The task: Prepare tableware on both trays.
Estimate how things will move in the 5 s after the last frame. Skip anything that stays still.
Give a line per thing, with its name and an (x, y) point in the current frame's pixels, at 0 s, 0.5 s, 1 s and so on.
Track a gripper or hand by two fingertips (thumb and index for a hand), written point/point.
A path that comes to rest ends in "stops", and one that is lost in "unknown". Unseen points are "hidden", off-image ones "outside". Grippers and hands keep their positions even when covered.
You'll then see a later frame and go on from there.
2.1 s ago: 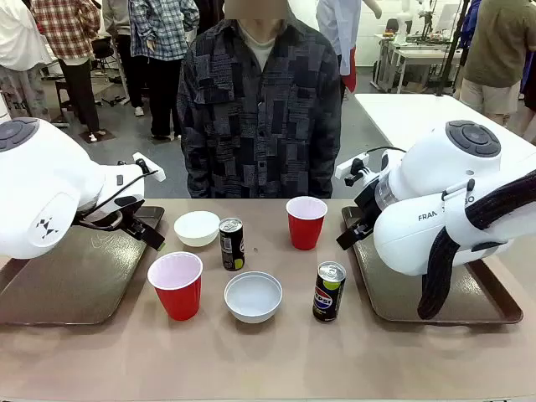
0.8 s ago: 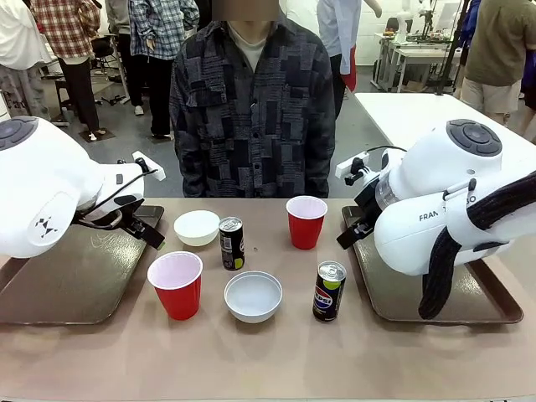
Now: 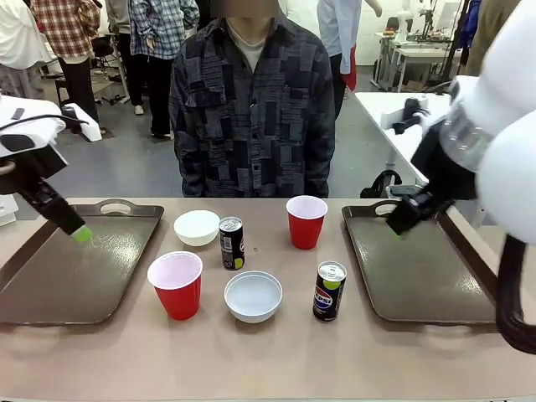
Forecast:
red plastic cup: (176, 285) (176, 285) (176, 285) (176, 285) (176, 285) (176, 285) (176, 285) (176, 285) (176, 285) (177, 279) (220, 125)
hand on the left: outside outside outside outside outside outside (199, 211)/(184, 223) (199, 234)/(167, 258) (200, 257)/(151, 292) (197, 252)/(156, 294) (204, 127)/(241, 148)
robot's left gripper: (85, 238)/(59, 213) (76, 238)/(49, 212) (59, 220)/(44, 218) outside outside stops
robot's right gripper: (439, 212)/(396, 235) (459, 219)/(412, 242) (517, 214)/(474, 204) outside outside outside outside outside (488, 202)/(449, 167) (368, 226)/(320, 216) (328, 232)/(283, 230)

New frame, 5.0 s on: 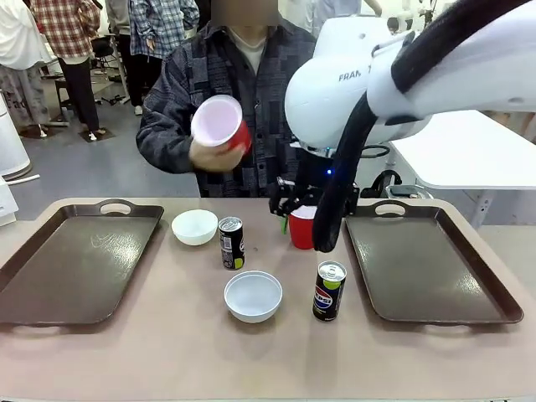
red plastic cup: (220, 125) (246, 82) (184, 135) (122, 189) (72, 231) stops
pale grey bowl: (253, 296) (253, 296) (253, 296) (253, 296) (253, 296) (252, 294) (252, 291) (286, 234) (338, 214) (385, 234) (432, 255)
hand on the left: (204, 127)/(241, 148) (224, 88)/(266, 99) (176, 127)/(196, 134) (127, 167)/(125, 170) (88, 199)/(69, 199) outside outside outside outside outside outside
hand on the right: outside outside outside outside outside outside outside outside (308, 193)/(318, 203) (300, 202)/(318, 213) (292, 210)/(318, 223)
robot's right gripper: (328, 232)/(283, 230) (327, 233)/(283, 230) (296, 264)/(252, 269) (290, 285)/(251, 296) (284, 299)/(259, 308) (270, 302)/(263, 304) (276, 285)/(273, 286) (305, 220)/(302, 220) (363, 221)/(359, 221) (432, 249)/(427, 248) (461, 266)/(456, 265)

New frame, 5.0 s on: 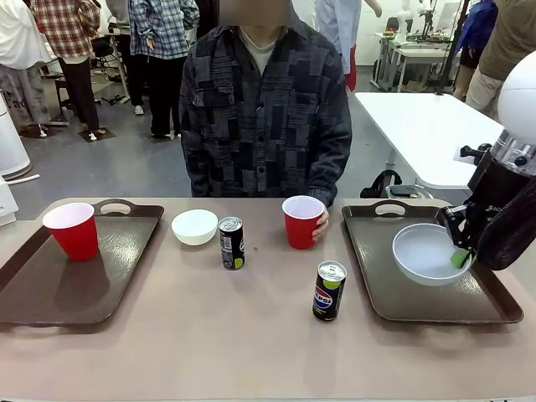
red plastic cup: (302, 222) (345, 219) (417, 225) stops
pale grey bowl: (432, 255) (432, 260) (435, 273) (460, 282) (449, 272) (439, 270) (434, 274) (431, 281) stops
hand on the right: (292, 210)/(318, 223) (330, 211)/(362, 221) (394, 224)/(435, 230) (394, 213)/(424, 220) (390, 183)/(399, 191) outside outside outside outside outside outside
robot's right gripper: (461, 266)/(456, 265) (457, 264)/(452, 263) (465, 285)/(461, 284) (500, 298)/(495, 297) (477, 282)/(472, 281) (462, 281)/(458, 280) (456, 287)/(452, 286) (462, 294)/(445, 289) (489, 284)/(448, 279) (510, 268)/(459, 265) (510, 268)/(460, 266)

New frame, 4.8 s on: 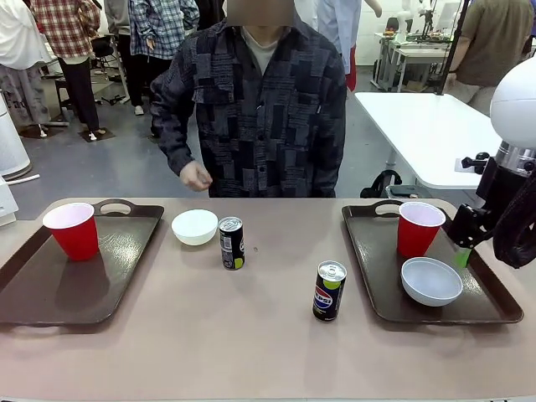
black Pepsi can: (232, 244) (232, 244) (232, 244) (233, 238) (240, 207) (248, 117) (249, 97) (182, 169) (127, 207) (121, 213) (122, 213)
hand on the left: (211, 180)/(205, 187) (230, 192)/(214, 200) (241, 215)/(220, 221) (250, 227)/(224, 234) (254, 199)/(222, 214) (250, 99)/(255, 121) (255, 83)/(266, 103) (198, 159)/(189, 171) (139, 203)/(119, 206) (124, 192)/(107, 189) outside
robot's left gripper: outside outside (2, 178)/outside (59, 157)/(20, 154) (122, 182)/(85, 169) (139, 193)/(104, 179) (142, 203)/(106, 190) (147, 219)/(112, 207) (75, 226)/(37, 209) (92, 228)/(53, 213) (150, 198)/(111, 189)
robot's right gripper: (511, 266)/(460, 264) (510, 268)/(460, 266) (509, 265)/(461, 258) (531, 262)/(504, 230) outside outside stops

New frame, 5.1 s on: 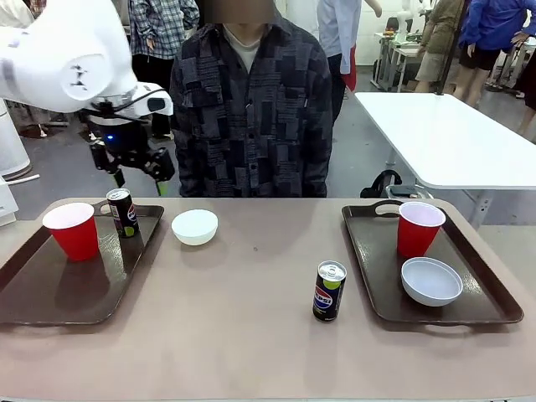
white bowl: (194, 227) (194, 227) (194, 227) (194, 227) (195, 227) (200, 227) (203, 227) (195, 222) (166, 220) (122, 232) (96, 240)
black Pepsi can: (329, 291) (329, 291) (329, 291) (329, 291) (329, 291) (329, 291) (329, 291) (328, 289) (318, 264) (290, 171) (274, 122)
hand on the right: outside outside outside outside outside outside (314, 235)/(339, 251) (309, 272)/(344, 286) (305, 253)/(330, 266) (274, 171)/(286, 180) (273, 123)/(259, 128)
robot's left gripper: (160, 194)/(121, 187) (172, 188)/(134, 182) (181, 206)/(145, 203) (193, 221)/(160, 219) (186, 230)/(179, 229) (184, 229)/(183, 229) (185, 226)/(183, 226) (178, 220)/(177, 220) (146, 213)/(144, 212) (98, 224)/(96, 224) (67, 240)/(65, 240)

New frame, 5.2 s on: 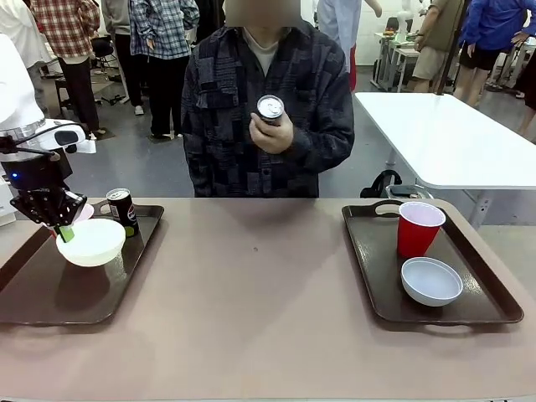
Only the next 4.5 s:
white bowl: (90, 242) (90, 261) (90, 278) (88, 287) stops
black Pepsi can: (271, 115) (330, 168) (377, 212) (374, 216) stops
hand on the right: (280, 112)/(253, 116) (327, 165)/(327, 167) (364, 210)/(386, 210) (372, 201)/(388, 202) (389, 179)/(395, 183) outside outside outside outside outside
robot's left gripper: (68, 239)/(66, 239) (70, 243)/(69, 242) (71, 275)/(70, 274) (78, 279)/(62, 274) (76, 262)/(38, 256) (64, 239)/(19, 235) (61, 236)/(15, 233) (70, 238)/(29, 239) outside outside

